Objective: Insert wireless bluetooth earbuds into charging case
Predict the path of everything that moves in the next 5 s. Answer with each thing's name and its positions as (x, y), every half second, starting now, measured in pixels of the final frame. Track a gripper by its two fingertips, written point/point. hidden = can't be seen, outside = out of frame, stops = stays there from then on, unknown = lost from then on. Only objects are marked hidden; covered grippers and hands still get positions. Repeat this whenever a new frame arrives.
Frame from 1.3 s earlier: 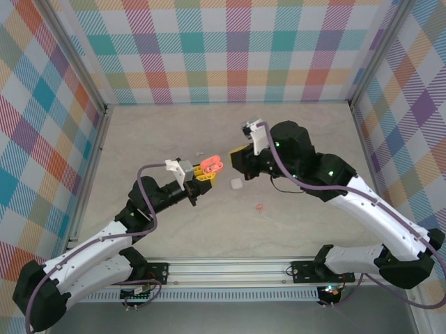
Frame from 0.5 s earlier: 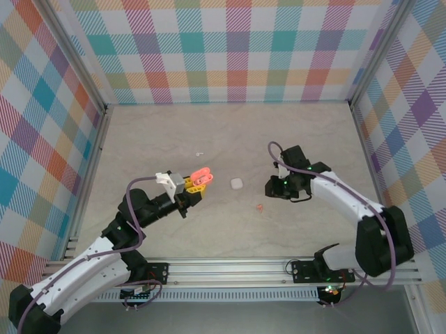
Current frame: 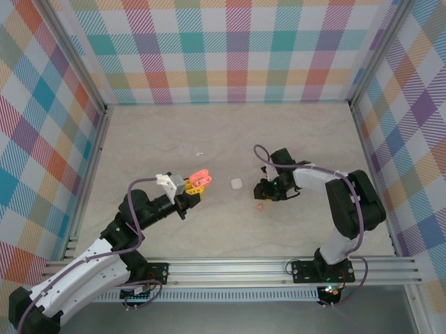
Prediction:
coral pink charging case: (200, 179) (200, 179) (200, 179) (200, 179) (200, 179) (200, 179) (201, 180) (203, 182) (207, 182) (212, 183) (216, 183)
coral pink earbud: (259, 207) (259, 207) (259, 207) (259, 207) hidden hidden hidden hidden hidden hidden (226, 177)
robot's left gripper: (200, 182)/(203, 186) (201, 183)/(203, 186) (201, 183)/(203, 186) (201, 183)/(203, 186) (200, 182)/(203, 186) (200, 182)/(203, 186) (201, 184)/(204, 187) (203, 185)/(205, 188) (209, 185)/(211, 189) (213, 187)/(215, 190) (216, 187)/(218, 191)
robot's right gripper: (256, 198)/(263, 199) (255, 204)/(260, 204) (258, 206)/(264, 206) (259, 208)/(267, 208) (257, 209)/(264, 209) (257, 209)/(261, 209) (258, 200)/(261, 199) (257, 177)/(260, 176) (251, 169)/(253, 168) (239, 177)/(240, 174) (230, 178)/(232, 174)

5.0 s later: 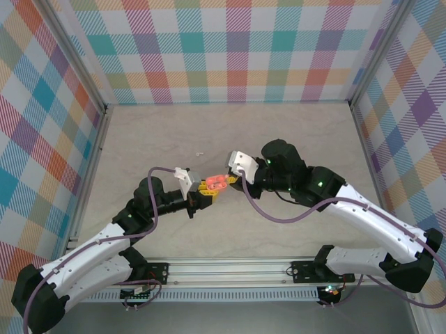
coral pink earbud: (226, 177) (226, 179) (225, 182) (224, 184) (222, 185) (220, 186) hidden hidden hidden hidden (218, 178)
robot's right gripper: (230, 178)/(231, 174) (228, 180)/(229, 175) (227, 182)/(228, 178) (227, 183)/(228, 178) (227, 183)/(227, 179) (224, 181)/(225, 176) (223, 181)/(223, 177) (224, 183)/(224, 177) (223, 186)/(223, 177) (222, 185)/(224, 171) (226, 154)/(233, 139)

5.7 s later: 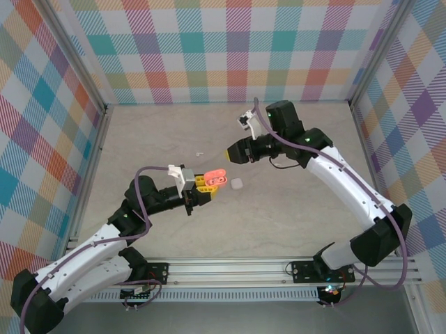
coral pink charging case: (215, 178) (218, 180) (222, 180) (223, 177) (225, 175) (226, 172) (226, 172) (223, 173) (216, 178) (205, 185) (194, 193)
robot's left gripper: (216, 182)/(217, 186) (218, 182)/(220, 187) (222, 182)/(223, 186) (222, 178)/(224, 182) (224, 178)/(225, 182) (227, 174)/(228, 177) (228, 170)/(230, 177) (196, 159)/(214, 175) (166, 175)/(192, 178) (146, 179)/(174, 178) (146, 179)/(175, 178)
robot's right gripper: (227, 155)/(234, 151) (217, 159)/(222, 156) (219, 169)/(222, 167) (226, 172)/(229, 166) (231, 175)/(235, 167) (230, 177)/(229, 170) (231, 174)/(231, 171) (235, 167)/(237, 165) (208, 187)/(211, 187) (192, 188)/(195, 188) (198, 189)/(208, 190)

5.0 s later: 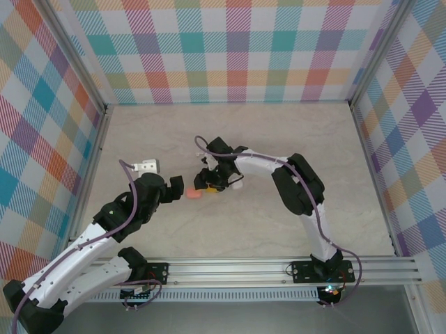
white charging case: (237, 184) (237, 184) (235, 184) (228, 184) (225, 186) (221, 189) (218, 191) hidden hidden hidden hidden
robot's left gripper: (147, 179)/(175, 178) (162, 179)/(189, 181) (167, 180)/(193, 182) (164, 184)/(190, 185) (164, 185)/(190, 186) (164, 185)/(190, 186) (165, 186)/(191, 189) (164, 187)/(190, 189) (163, 186)/(187, 188) (177, 182)/(191, 178) (200, 175)/(210, 177)
robot's right gripper: (198, 189)/(208, 190) (224, 174)/(236, 173) (236, 179)/(247, 179) (223, 180)/(234, 179) (215, 191)/(227, 184) (215, 182)/(234, 175) (215, 193)/(232, 185) (215, 195)/(230, 187) (219, 196)/(228, 190) (220, 188)/(227, 179) (220, 185)/(224, 173)

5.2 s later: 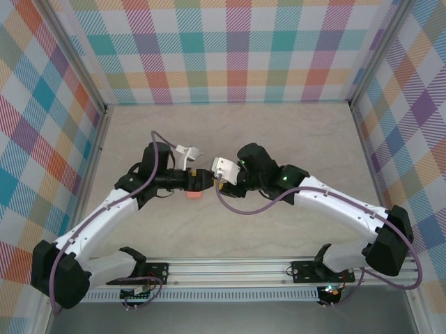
white charging case: hidden hidden hidden hidden (215, 175) (215, 177) (216, 178) (217, 179) (217, 179) (212, 181) (208, 182)
robot's left gripper: (208, 179)/(218, 181) (215, 179)/(221, 181) (219, 180)/(221, 180) (217, 176)/(219, 176) (214, 175)/(215, 177) (214, 177)/(215, 180) (217, 179)/(217, 181) (217, 182)/(217, 184) (217, 182)/(218, 184) (211, 183)/(212, 185) (206, 184)/(207, 186)
robot's right gripper: (220, 185)/(223, 173) (221, 184)/(224, 172) (222, 184)/(224, 172) (226, 179)/(235, 159) (233, 168)/(240, 156) (225, 179)/(229, 167) (220, 174)/(225, 163) (221, 165)/(229, 156) (227, 162)/(237, 155) (227, 150)/(238, 146) (216, 150)/(226, 146)

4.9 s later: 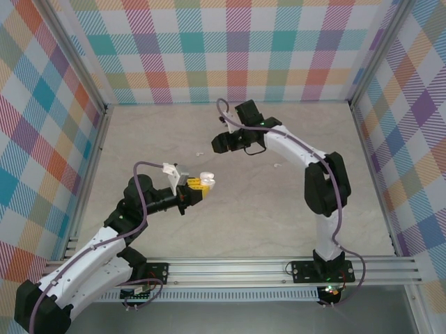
white charging case: (207, 181) (210, 186) (215, 186) (206, 185) (203, 188) (200, 189) stops
robot's left gripper: (206, 184)/(207, 186) (209, 189)/(210, 191) (213, 188)/(214, 191) (204, 188)/(205, 191) (201, 191)/(202, 194) (198, 192)/(200, 195) stops
robot's right gripper: (215, 148)/(224, 145) (259, 153)/(270, 152) (227, 151)/(236, 149) (194, 146)/(203, 143) (190, 153)/(198, 150) (194, 158)/(202, 155) (209, 168)/(215, 165) (200, 152)/(206, 148) (198, 160)/(204, 155) (203, 160)/(205, 158) (210, 162)/(211, 161)

